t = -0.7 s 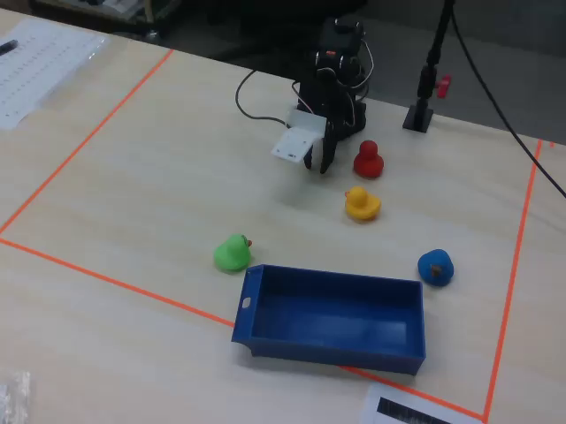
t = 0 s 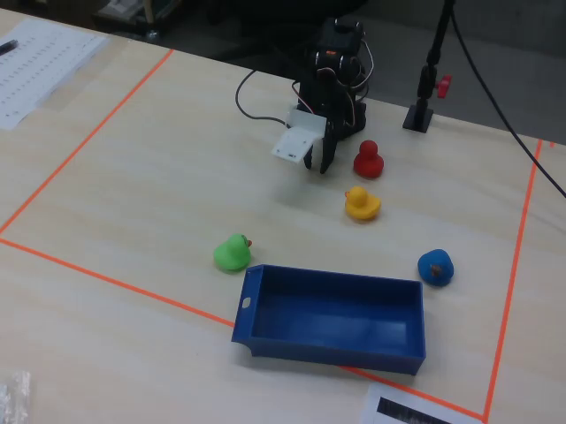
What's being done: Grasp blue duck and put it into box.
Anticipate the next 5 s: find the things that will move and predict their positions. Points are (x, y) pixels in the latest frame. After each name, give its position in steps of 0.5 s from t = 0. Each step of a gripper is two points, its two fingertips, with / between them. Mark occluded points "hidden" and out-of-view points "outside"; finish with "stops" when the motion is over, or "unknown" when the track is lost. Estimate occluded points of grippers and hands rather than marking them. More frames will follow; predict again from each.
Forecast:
gripper: (311, 170)/(318, 173) (311, 170)/(318, 173) (311, 170)/(318, 173) (311, 170)/(315, 171) (322, 146)/(341, 152) (382, 179)/(423, 187) (416, 225)/(458, 234) (428, 243)/(472, 252) (428, 258)/(470, 267) (421, 266)/(461, 275) (424, 270)/(432, 272)

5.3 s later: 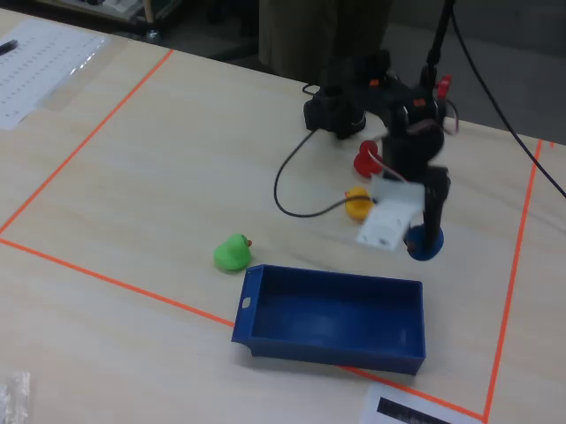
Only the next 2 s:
blue rubber duck: (424, 242) (336, 281) (335, 328) stops
gripper: (410, 247)/(417, 248) (322, 285)/(326, 287) (322, 285)/(349, 300) (314, 188)/(314, 188) (303, 179)/(303, 179)

